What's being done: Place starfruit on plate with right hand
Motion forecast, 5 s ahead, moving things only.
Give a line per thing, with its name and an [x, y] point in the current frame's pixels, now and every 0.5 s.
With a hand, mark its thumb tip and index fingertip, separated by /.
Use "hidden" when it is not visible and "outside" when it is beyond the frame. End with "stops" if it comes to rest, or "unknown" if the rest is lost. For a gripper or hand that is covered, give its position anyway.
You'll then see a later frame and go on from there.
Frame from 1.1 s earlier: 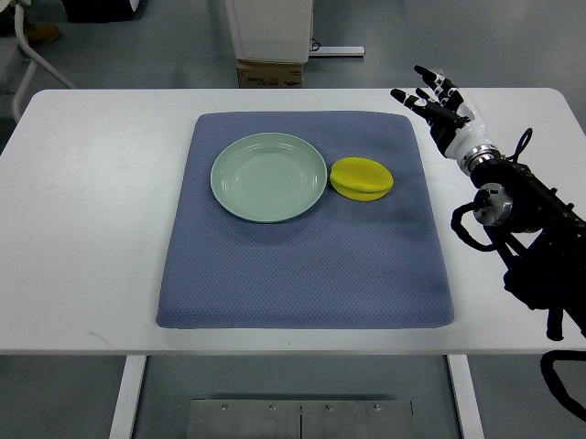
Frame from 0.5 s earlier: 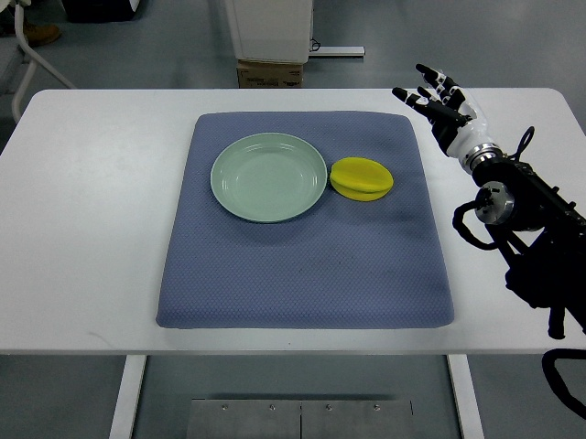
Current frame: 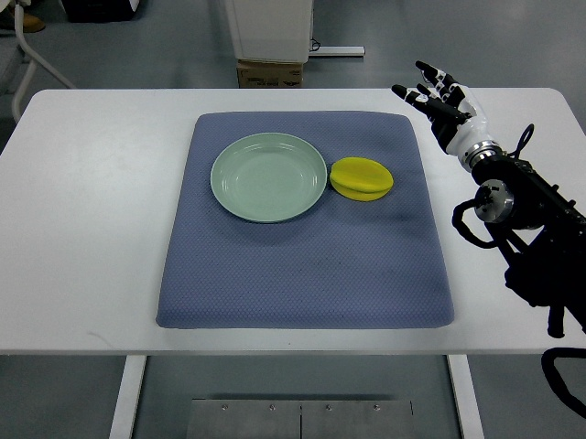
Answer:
yellow starfruit: [362, 178] [362, 178] [362, 178] [362, 178] [362, 178] [362, 178] [362, 178] [361, 178] [362, 181] [357, 164] [336, 133]
five-fingered robot hand: [393, 87]/[417, 63] [392, 86]/[416, 61] [387, 87]/[410, 60] [372, 102]/[391, 67] [350, 137]/[358, 90] [346, 167]/[344, 118] [343, 192]/[334, 143] [349, 200]/[339, 153] [343, 198]/[337, 161] [336, 178]/[330, 146] [315, 148]/[309, 113]

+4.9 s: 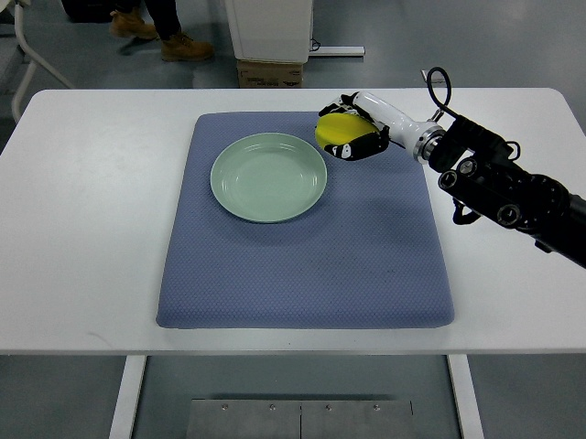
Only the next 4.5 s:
yellow starfruit: [346, 134] [297, 130] [279, 156] [279, 176] [283, 192] stops
five-fingered robot hand: [325, 148]/[320, 114] [277, 145]/[270, 110] [259, 172]/[250, 137] [261, 195]/[250, 155] [267, 214]/[253, 167] [285, 168]/[284, 124] [304, 123]/[316, 82] [325, 107]/[345, 72] [348, 109]/[372, 81] [358, 113]/[384, 87]

